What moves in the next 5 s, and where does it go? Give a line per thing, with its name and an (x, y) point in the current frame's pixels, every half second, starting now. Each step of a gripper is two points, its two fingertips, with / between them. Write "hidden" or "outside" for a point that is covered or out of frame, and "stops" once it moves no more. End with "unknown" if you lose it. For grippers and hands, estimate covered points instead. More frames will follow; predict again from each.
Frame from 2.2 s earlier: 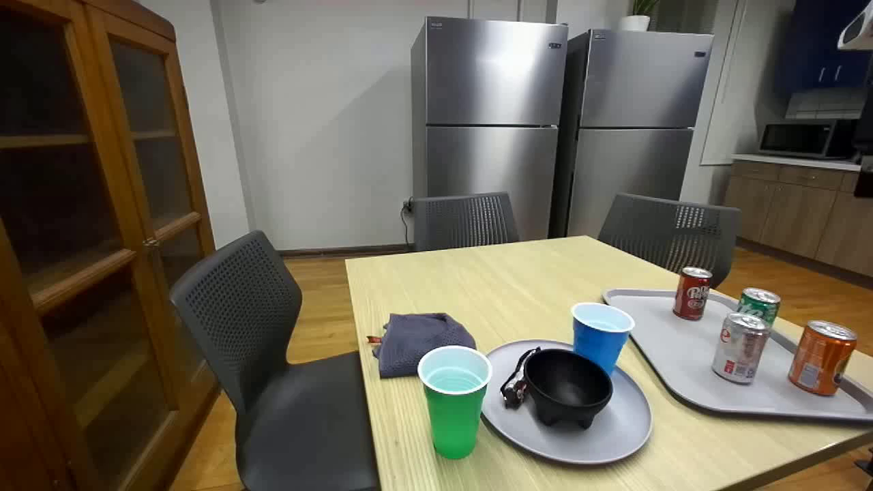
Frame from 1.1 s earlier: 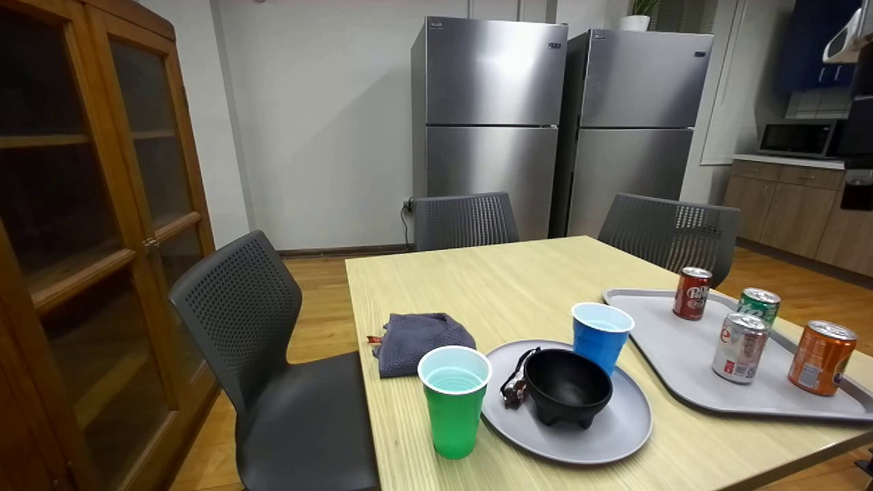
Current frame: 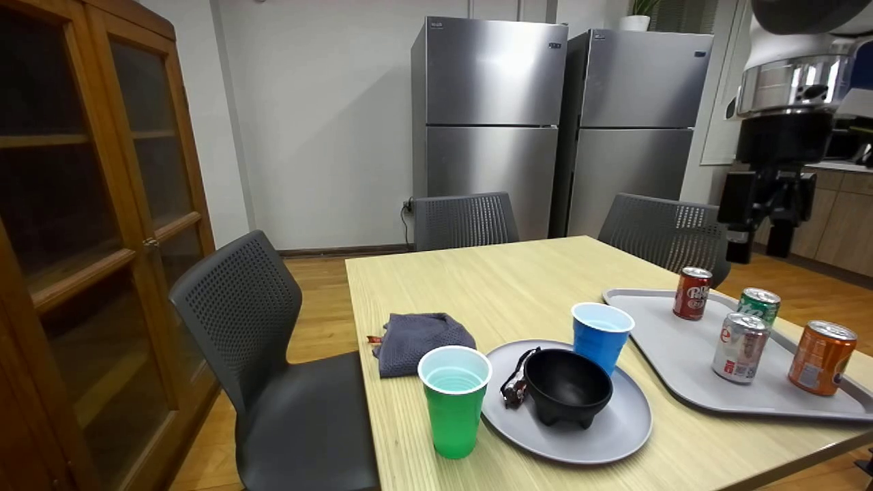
blue plastic cup: (597, 341) (597, 341) (597, 341) (597, 341) (597, 341) (597, 342) (600, 342) (597, 329) (580, 303) (555, 290) (528, 290)
gripper: (774, 256)/(742, 263) (720, 267)/(678, 276) (656, 283)/(614, 292) (624, 297)/(584, 307) (610, 313)/(571, 324) (599, 329)/(575, 338) (590, 334)/(587, 335) (589, 320)/(588, 321) (574, 292)/(573, 292) (548, 274)/(547, 275) (515, 272)/(514, 273)

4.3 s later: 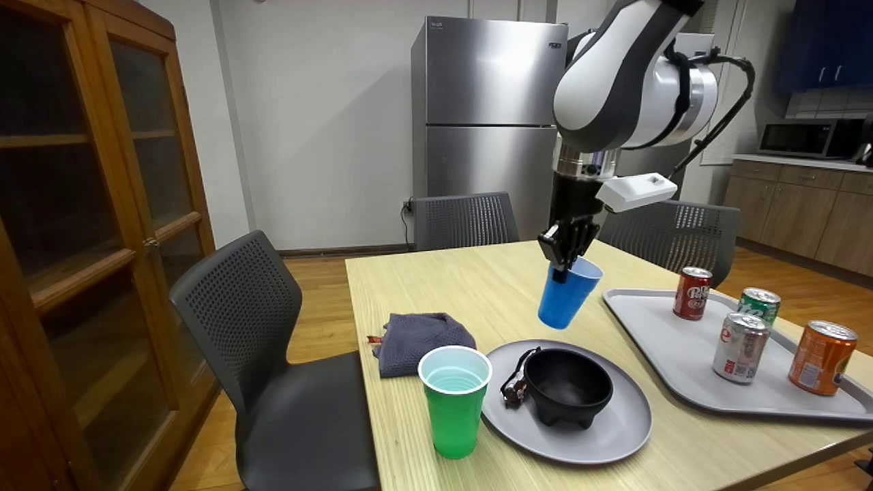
blue plastic cup: (567, 291) (540, 290) (513, 289) (492, 291) (481, 297) stops
gripper: (561, 281)/(560, 282) (531, 271)/(530, 272) (499, 276)/(498, 277) (486, 288)/(485, 289) (482, 288)/(479, 292) (485, 268)/(470, 285) (518, 243)/(499, 260) (565, 260)/(549, 275) (609, 281)/(597, 296) (648, 303)/(641, 322) (653, 325)/(649, 349)

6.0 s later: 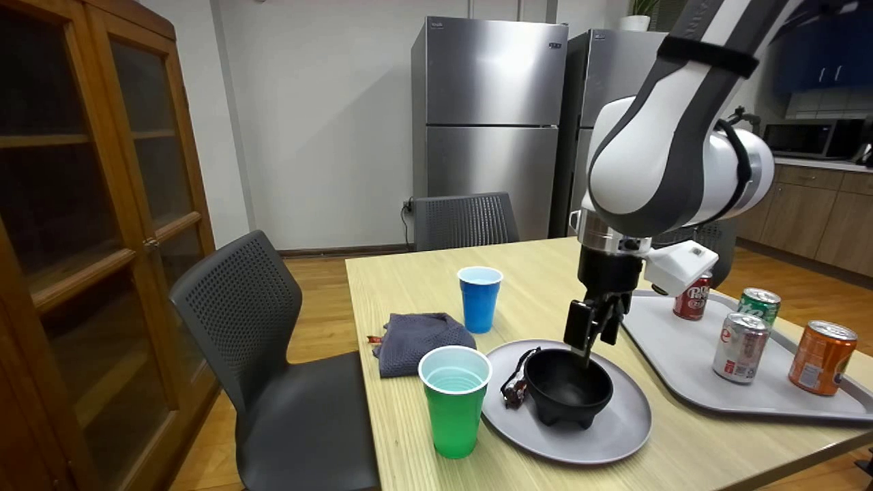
black footed bowl: (567, 387) (567, 387) (567, 387) (554, 382) (551, 370) (558, 356) (563, 333) (565, 309) (555, 292) (549, 292) (542, 297)
gripper: (605, 342)/(582, 368) (592, 349)/(565, 373) (582, 360)/(564, 376) (574, 367)/(570, 370) (573, 353)/(570, 355) (579, 341)/(577, 343) (589, 323)/(587, 325) (590, 300)/(587, 301) (581, 286)/(577, 287) (574, 287)/(571, 288) (568, 294)/(565, 295)

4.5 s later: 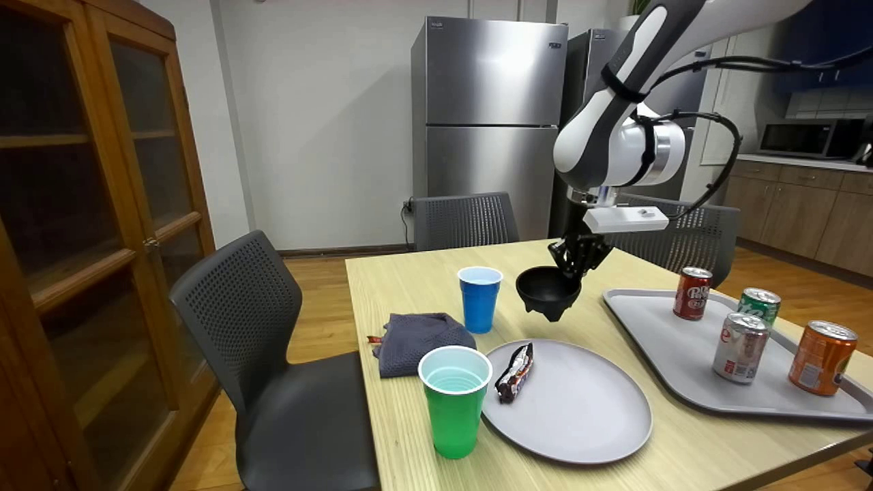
black footed bowl: (548, 292) (541, 298) (539, 301) (539, 310) stops
gripper: (574, 288)/(570, 288) (568, 295)/(564, 295) (564, 298)/(561, 298) (572, 296)/(553, 298) (583, 282)/(548, 285) (592, 273)/(555, 275) (603, 278)/(562, 280) (594, 288)/(549, 290) (579, 305)/(530, 308) (572, 325)/(518, 330) (570, 339)/(513, 340)

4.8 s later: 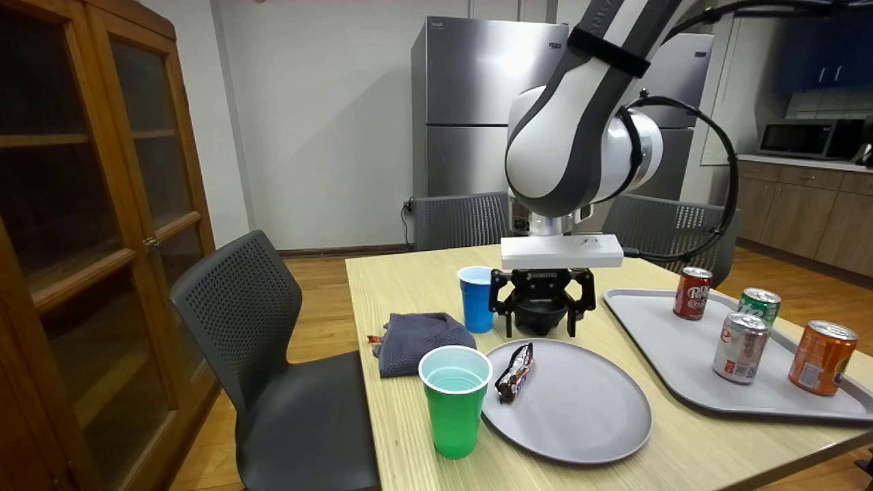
wrapped candy bar: (514, 374) (514, 374) (514, 374) (514, 374) (514, 374) (514, 374) (513, 374) (511, 372) (517, 362) (540, 355) (570, 351)
gripper: (568, 333)/(511, 336) (575, 348)/(518, 348) (569, 359)/(513, 358) (560, 363)/(506, 361) (553, 367)/(500, 365) (547, 371)/(499, 368) (526, 374)/(508, 373) (523, 373)/(510, 372) (528, 363)/(515, 362) (545, 358)/(532, 357) (576, 354)/(563, 354)

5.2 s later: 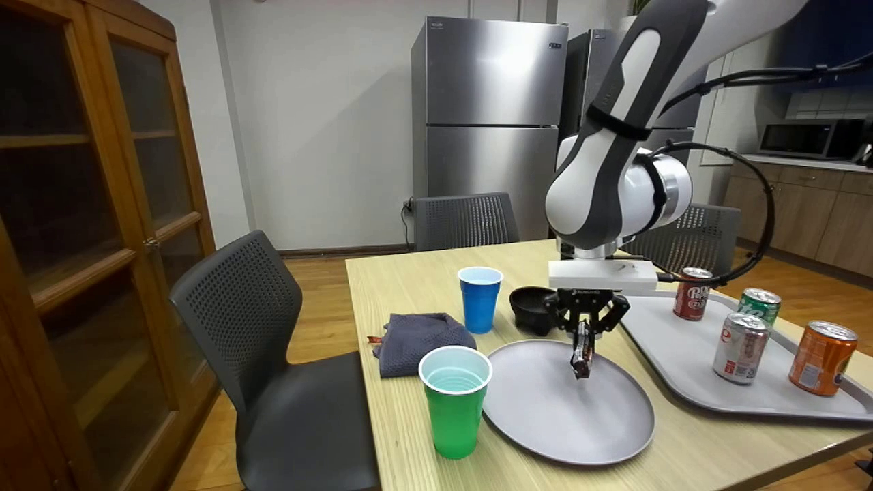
wrapped candy bar: (582, 349) (611, 335) (610, 325) (604, 324) (597, 324) stops
gripper: (589, 350)/(577, 350) (617, 339)/(605, 339) (617, 328)/(605, 328) (604, 323)/(593, 323) (597, 322)/(585, 322) (608, 312)/(574, 312) (622, 293)/(579, 291) (650, 288)/(603, 285) (693, 291)/(639, 286) (741, 297)/(680, 291) (773, 306)/(707, 298)

